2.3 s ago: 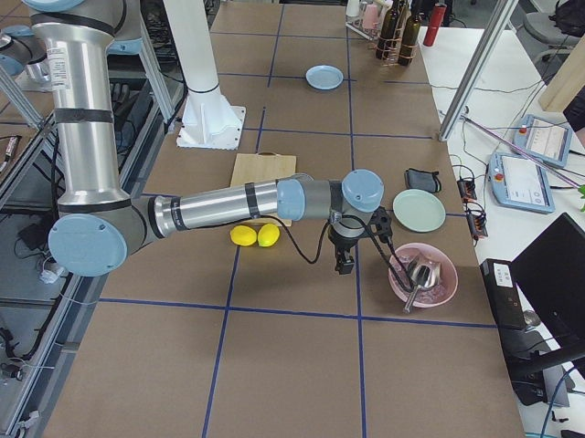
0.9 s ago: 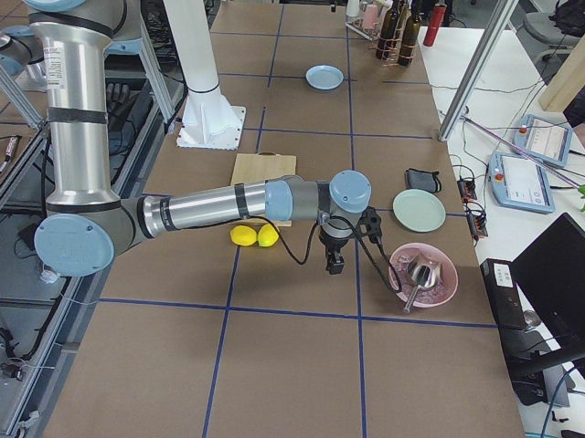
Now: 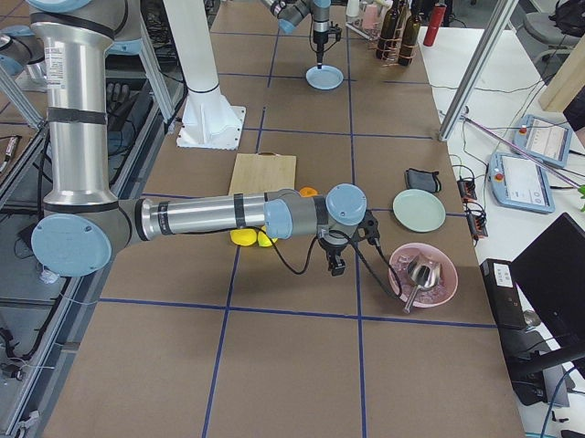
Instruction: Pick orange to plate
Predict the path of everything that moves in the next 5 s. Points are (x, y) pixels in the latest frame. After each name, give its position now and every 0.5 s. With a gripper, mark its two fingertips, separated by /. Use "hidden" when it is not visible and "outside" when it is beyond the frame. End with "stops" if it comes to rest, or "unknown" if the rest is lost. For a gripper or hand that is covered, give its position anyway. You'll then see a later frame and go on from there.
light blue plate: (324, 77) (323, 78) (321, 79) (320, 94) (319, 115) (317, 126) (314, 131) stops
left gripper: (338, 276)/(337, 271) (338, 275)/(337, 270) (338, 274)/(337, 269) (338, 272)/(337, 268) (337, 270)/(337, 265) (340, 264)/(339, 259) (344, 256)/(342, 252) (332, 237)/(330, 230) (320, 217)/(319, 208) (310, 200)/(309, 190) (308, 203)/(307, 193)
right gripper: (320, 69)/(320, 65) (321, 68)/(321, 64) (322, 67)/(322, 64) (320, 82)/(320, 79) (318, 103)/(318, 100) (316, 111)/(316, 108) (315, 114)/(315, 110) (320, 108)/(319, 105) (324, 103)/(323, 99) (327, 98)/(326, 94) (327, 98)/(326, 94)

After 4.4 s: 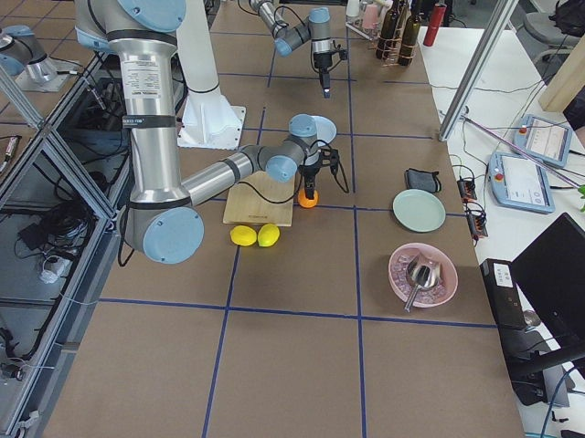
orange: (308, 198) (308, 198) (309, 192) (310, 186) (312, 179) (309, 147) (309, 132) (311, 129) stops
left gripper: (310, 200)/(309, 190) (308, 202)/(307, 192) (309, 198)/(308, 187) (310, 192)/(309, 181) (311, 186)/(311, 174) (306, 155)/(309, 143) (306, 140)/(310, 128) (308, 136)/(312, 125) stops
right gripper: (327, 98)/(326, 94) (327, 98)/(326, 94) (327, 96)/(326, 93) (327, 95)/(326, 91) (327, 93)/(326, 89) (327, 79)/(326, 75) (326, 71)/(325, 68) (325, 68)/(324, 64) stops

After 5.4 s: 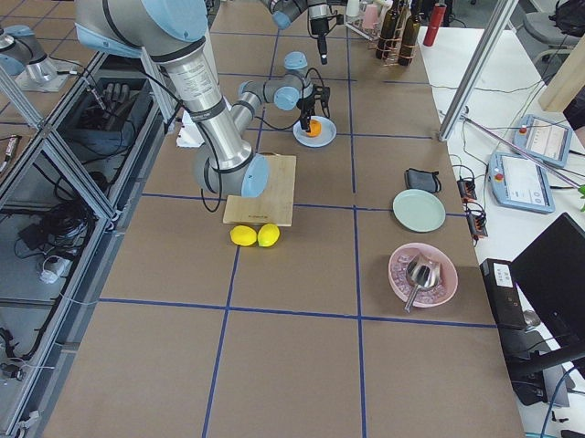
left gripper: (306, 132)/(311, 121) (318, 161)/(321, 152) (331, 190)/(331, 183) (341, 217)/(340, 212) (338, 237)/(338, 232) (336, 256)/(335, 252) (335, 260)/(334, 256) (333, 252)/(332, 248) (332, 245)/(331, 240) (331, 241)/(330, 236) (329, 237)/(328, 232)
right gripper: (324, 64)/(324, 60) (327, 47)/(326, 44) (329, 31)/(329, 27) (331, 16)/(331, 13) outside outside outside outside outside outside outside

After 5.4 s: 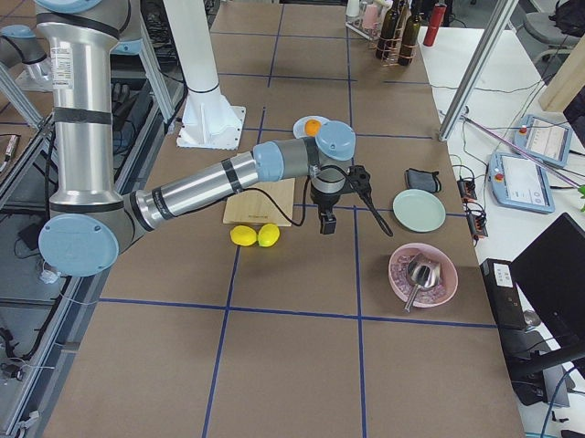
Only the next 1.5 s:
left gripper: (328, 234)/(327, 229) (323, 237)/(323, 232) (323, 243)/(323, 238) (324, 249)/(324, 245)

